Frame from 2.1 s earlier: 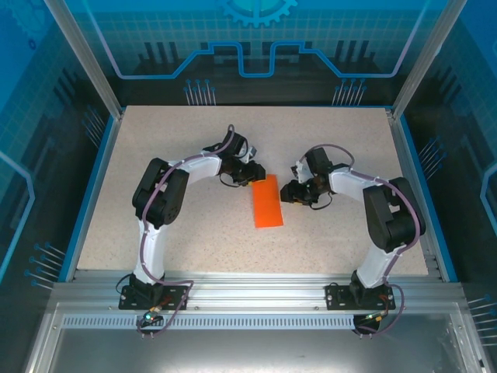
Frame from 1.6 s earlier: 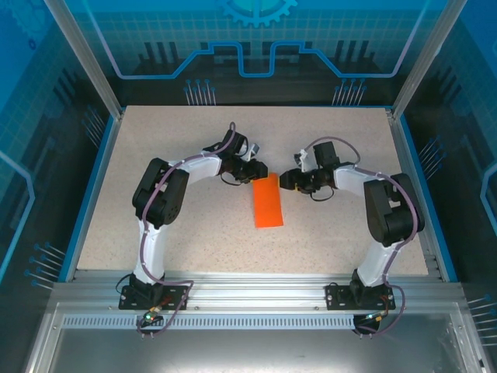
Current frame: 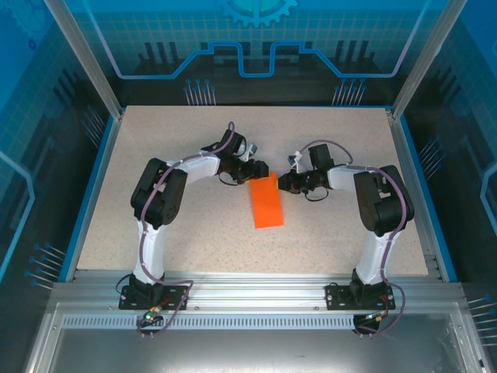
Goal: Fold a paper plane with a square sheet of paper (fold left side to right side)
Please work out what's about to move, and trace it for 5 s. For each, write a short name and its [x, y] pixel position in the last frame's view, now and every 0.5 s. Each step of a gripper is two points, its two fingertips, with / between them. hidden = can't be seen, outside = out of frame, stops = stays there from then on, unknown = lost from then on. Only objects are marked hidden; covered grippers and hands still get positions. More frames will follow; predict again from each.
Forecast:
robot's left gripper: [255, 180]/[267, 176] [246, 188]/[262, 192] [266, 215]/[284, 227] [268, 214]/[287, 228] [267, 215]/[286, 229] [268, 215]/[280, 224] [272, 218]/[277, 222] [275, 220]/[275, 220] [272, 220]/[273, 220] [263, 213]/[264, 214] [256, 208]/[257, 208]
robot's right gripper: [275, 187]/[276, 187] [275, 185]/[276, 185] [273, 187]/[273, 187] [272, 185]/[273, 185] [273, 185]/[273, 185] [272, 185]/[272, 185] [271, 185]/[272, 186] [270, 185]/[272, 187] [277, 170]/[288, 177] [291, 203]/[296, 205] [278, 218]/[280, 219]

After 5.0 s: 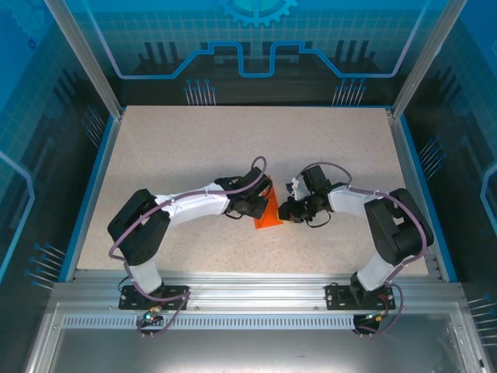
robot's left gripper: [256, 208]/[257, 208] [253, 206]/[253, 206] [252, 205]/[252, 205] [252, 206]/[252, 206] [252, 207]/[252, 207] [252, 207]/[252, 207] [252, 207]/[252, 207] [252, 207]/[252, 207] [252, 207]/[253, 207] [246, 198]/[257, 203] [256, 209]/[267, 212]
robot's right gripper: [278, 218]/[279, 219] [278, 219]/[280, 220] [278, 220]/[280, 221] [278, 220]/[280, 221] [278, 220]/[280, 221] [273, 205]/[274, 205] [264, 196]/[266, 197] [267, 200]/[268, 200] stops

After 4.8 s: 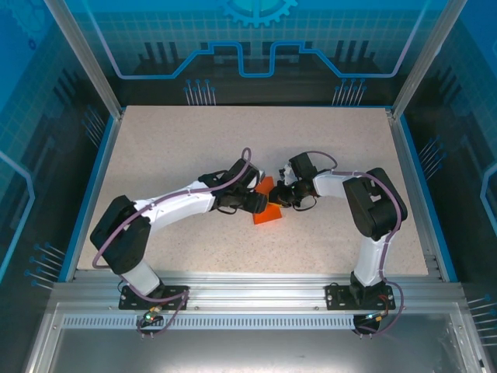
robot's left gripper: [250, 200]/[262, 204] [260, 213]/[271, 216] [258, 219]/[268, 221] [259, 221]/[266, 222] [259, 221]/[265, 222] [259, 221]/[265, 222] [259, 221]/[265, 222] [262, 211]/[271, 213] [269, 211]/[277, 213] [264, 212]/[273, 215] [263, 212]/[272, 214]
robot's right gripper: [269, 202]/[271, 203] [269, 202]/[271, 203] [269, 202]/[271, 203] [271, 200]/[271, 200] [265, 209]/[265, 209] [268, 207]/[268, 207] [277, 197]/[277, 197] [276, 197]/[277, 197] [276, 197]/[277, 197] [279, 192]/[281, 192] [270, 202]/[271, 203]

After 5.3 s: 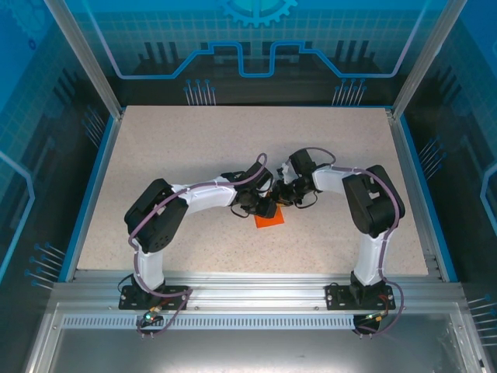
robot's left gripper: [263, 212]/[272, 214] [266, 211]/[275, 213] [266, 213]/[274, 215] [264, 218]/[271, 220] [261, 228]/[267, 231] [253, 234]/[259, 236] [266, 220]/[272, 222] [262, 224]/[268, 225] stops
robot's right gripper: [270, 203]/[271, 203] [270, 203]/[272, 203] [271, 203]/[272, 204] [271, 203]/[272, 204] [270, 205]/[272, 205] [270, 205]/[272, 206] [270, 205]/[271, 206] [271, 204]/[272, 204] [263, 212]/[264, 212] [265, 212]/[266, 212] [274, 200]/[275, 201]

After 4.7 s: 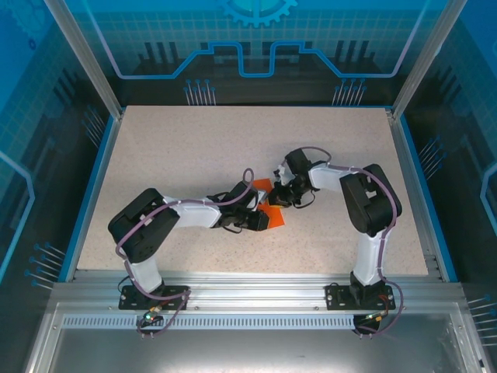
orange folded paper: [265, 204] [265, 204] [266, 201] [267, 201] [267, 200] [267, 200] [268, 180] [267, 158] [261, 151] [260, 153] [260, 169]
robot's left gripper: [261, 224]/[266, 225] [259, 224]/[265, 225] [245, 225]/[257, 227] [248, 204]/[263, 205] [255, 202]/[259, 202] [255, 202]/[258, 202] [232, 193]/[253, 192] [236, 175]/[250, 171] [251, 170]/[255, 166] [252, 171]/[253, 171] [247, 188]/[248, 188]
robot's right gripper: [269, 205]/[271, 205] [274, 200]/[276, 200] [278, 191]/[284, 193] [285, 197]/[297, 200] [280, 199]/[289, 203] [266, 198]/[275, 202] [270, 192]/[270, 192] [275, 154]/[275, 154] [267, 151]/[267, 151] [268, 153]/[269, 154] [307, 174]/[323, 178]

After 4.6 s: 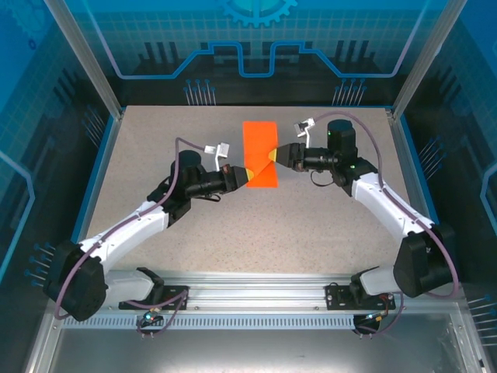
orange folded paper: [260, 154] [260, 173] [259, 191] [258, 196] stops
robot's left gripper: [252, 175]/[253, 174] [242, 194]/[243, 194] [250, 205]/[253, 207] [260, 205]/[279, 212] [225, 199]/[244, 194] [230, 203]/[248, 196] [235, 199]/[251, 192] [243, 198]/[253, 193] [246, 199]/[249, 197] stops
robot's right gripper: [270, 156]/[274, 158] [316, 184]/[334, 189] [327, 192]/[346, 198] [319, 194]/[337, 200] [265, 176]/[280, 179] [262, 182]/[276, 184] [261, 182]/[275, 183] [261, 182]/[274, 183] [262, 185]/[278, 185] [265, 192]/[283, 190] [250, 235]/[263, 216]

